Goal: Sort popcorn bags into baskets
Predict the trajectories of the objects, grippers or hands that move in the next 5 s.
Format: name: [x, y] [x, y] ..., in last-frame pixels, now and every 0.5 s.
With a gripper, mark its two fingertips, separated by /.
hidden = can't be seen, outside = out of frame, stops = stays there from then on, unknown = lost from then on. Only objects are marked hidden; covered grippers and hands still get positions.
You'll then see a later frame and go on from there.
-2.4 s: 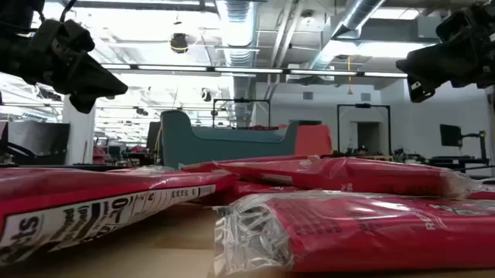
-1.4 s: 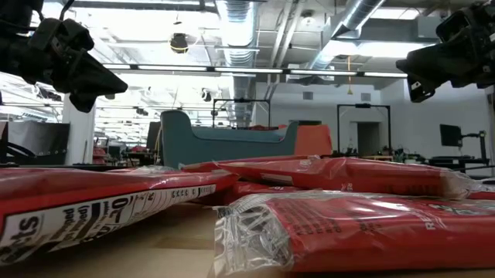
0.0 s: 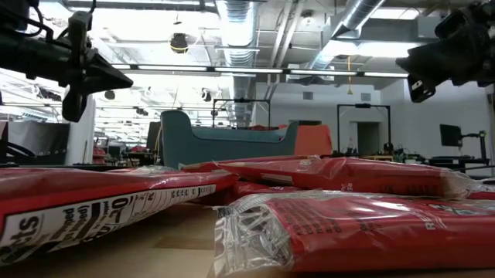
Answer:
red popcorn bag: [441, 190] [441, 190] [441, 190] [441, 190] [441, 190] [441, 190] [441, 188] [438, 180] [337, 79] [243, 76] [240, 130]
red popcorn bag: [364, 233] [364, 233] [364, 233] [364, 233] [364, 233] [363, 233] [359, 234] [348, 238] stops
robot's left gripper: [131, 82]/[131, 82] [126, 85]/[126, 85] [129, 45]/[128, 34] [129, 31]/outside [145, 34]/outside [146, 41]/[145, 6] [145, 45]/[145, 10] [145, 45]/[145, 11] [145, 45]/[145, 11] [144, 51]/[146, 17] [144, 53]/[145, 20]
robot's right gripper: [408, 52]/[397, 63] [406, 35]/[396, 50] outside/[387, 9] [406, 63]/[396, 87] [428, 129]/[406, 144] [446, 183]/[417, 194] [444, 200]/[432, 204] [433, 182]/[432, 182] [329, 78]/[329, 79] [249, 72]/[249, 72] [241, 127]/[240, 126]

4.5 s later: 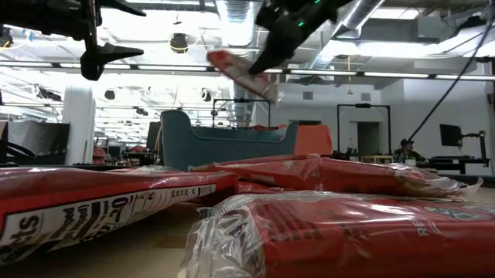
red popcorn bag: [243, 76] [240, 130] hidden hidden hidden hidden hidden hidden hidden hidden hidden
red popcorn bag: [291, 164] [291, 164] [291, 164] [291, 164] [291, 164] [291, 164] [292, 164] [297, 164] [301, 163] [322, 147] [303, 91]
red popcorn bag: [263, 169] [263, 169] [263, 169] [263, 169] [263, 169] [263, 169] [262, 169] [257, 167] [252, 165] [254, 166] [265, 174]
robot's left gripper: [144, 51]/[146, 17] [144, 53]/[145, 20] [144, 55]/[145, 22] [143, 55]/[145, 22] [143, 56]/[145, 23] [144, 55]/[145, 22] [140, 42]/[146, 13] [139, 45]/[146, 17] stops
robot's right gripper: [249, 72]/[249, 72] [241, 127]/[240, 126] [240, 143]/[234, 141] [279, 68]/[279, 78] [349, 38]/[353, 52] [369, 90]/[375, 103] [329, 151]/[339, 159] [324, 185]/[335, 191] [333, 184]/[334, 184] [334, 133]/[335, 133] [316, 80]/[316, 80]

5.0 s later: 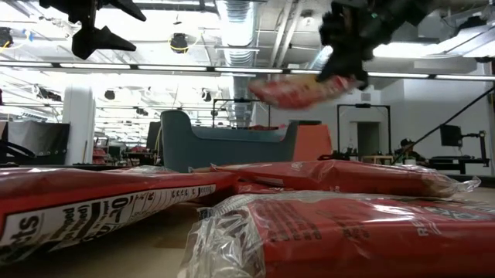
red popcorn bag: [303, 91] [259, 84] hidden hidden hidden hidden hidden hidden hidden hidden hidden
red popcorn bag: [265, 174] [265, 174] [265, 174] [265, 174] [265, 174] [265, 174] [265, 174] [266, 174] [268, 171] [254, 132] [247, 132]
red popcorn bag: [342, 178] [342, 178] [342, 178] [342, 178] [342, 178] [342, 178] [345, 177] [351, 177] [354, 178] [362, 179] [362, 179]
robot's left gripper: [138, 48]/[146, 22] [137, 50]/[145, 24] [137, 49]/[145, 23] [137, 49]/[145, 23] [137, 49]/[144, 23] [138, 47]/[142, 20] [136, 50]/[141, 23] [134, 53]/[139, 27] [134, 53]/[140, 28] [133, 55]/[138, 30] [132, 57]/[137, 32]
robot's right gripper: [316, 80]/[316, 80] [268, 75]/[268, 75] [247, 117]/[247, 117] [247, 134]/[245, 133] [267, 94]/[262, 103] [352, 70]/[343, 96] [324, 143]/[332, 158] [308, 190]/[317, 200] [307, 188]/[307, 189] [292, 119]/[292, 119] [275, 77]/[275, 77]

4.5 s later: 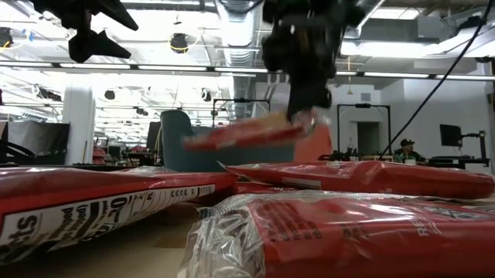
red popcorn bag: [254, 132] [247, 132] [241, 131] [236, 131] hidden hidden hidden hidden hidden hidden hidden
robot's left gripper: [133, 55]/[138, 30] [132, 57]/[137, 32] [131, 59]/[140, 37] [130, 60]/[141, 39] [129, 61]/[141, 40] [129, 61]/[141, 41] [127, 63]/[140, 44] [127, 63]/[139, 44] [127, 63]/[139, 44] [127, 63]/[139, 44] [128, 63]/[137, 41]
robot's right gripper: [292, 119]/[292, 119] [275, 77]/[275, 77] [263, 106]/[263, 106] [254, 134]/[254, 134] [249, 135]/[246, 135] [249, 111]/[244, 113] [232, 128]/[231, 129] [232, 153]/[231, 153] [230, 156]/[230, 155] [232, 143]/[232, 143] [308, 75]/[307, 80]

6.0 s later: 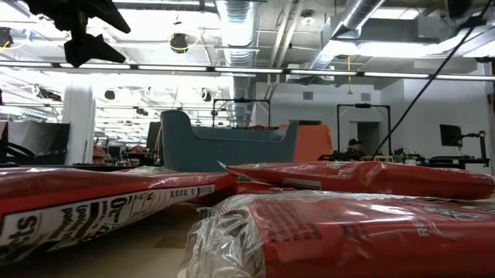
red popcorn bag: [362, 179] [362, 179] [358, 177] [357, 175] [352, 179] [352, 180] [347, 179] [312, 176] [268, 161] [263, 139] [270, 118]
red popcorn bag: [348, 238] [348, 238] [344, 239] [342, 239] [342, 239] [342, 239] [342, 239] [364, 233] [394, 202] [377, 158] [364, 137]
red popcorn bag: [97, 205] [97, 205] [94, 205] [88, 205] [88, 205] [88, 205] [88, 205] [88, 206] [87, 209] [85, 213] [83, 217]
red popcorn bag: [251, 194] [251, 194] [249, 194] [244, 194] [244, 194] [244, 194] [244, 194] [243, 194] [242, 194] [241, 192] [236, 190]
robot's left gripper: [128, 60]/[131, 33] [129, 60]/[137, 32] [131, 69]/[142, 44] [133, 72]/[144, 47] [134, 70]/[144, 43] [145, 64]/[153, 34] [151, 69]/[159, 38] stops
robot's right gripper: outside/[463, 22] [374, 134]/[366, 150] [364, 186]/[351, 200] [359, 196]/[358, 197] [339, 141]/[339, 141] [436, 107]/[450, 141] [431, 178]/outside [380, 194]/[397, 206] [339, 151]/[339, 151] [313, 103]/[313, 103] [308, 63]/[308, 63]

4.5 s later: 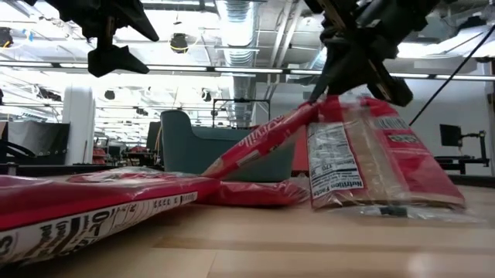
red popcorn bag: [263, 139] [270, 118] [272, 126] [252, 160] [245, 169] [242, 169] [230, 170] [228, 167] [244, 146] [277, 100] [250, 71]
red popcorn bag: [377, 158] [364, 137] [365, 149] [378, 190] [381, 201] stops
robot's right gripper: [313, 103]/[313, 103] [308, 63]/[308, 63] [321, 93]/[321, 94] [306, 144]/[320, 158] [289, 156]/[311, 174] [307, 146]/[329, 162] [293, 171]/[316, 186] [286, 174]/[289, 176] [279, 118]/[279, 118] [281, 51]/[281, 51] [257, 19]/[257, 19]

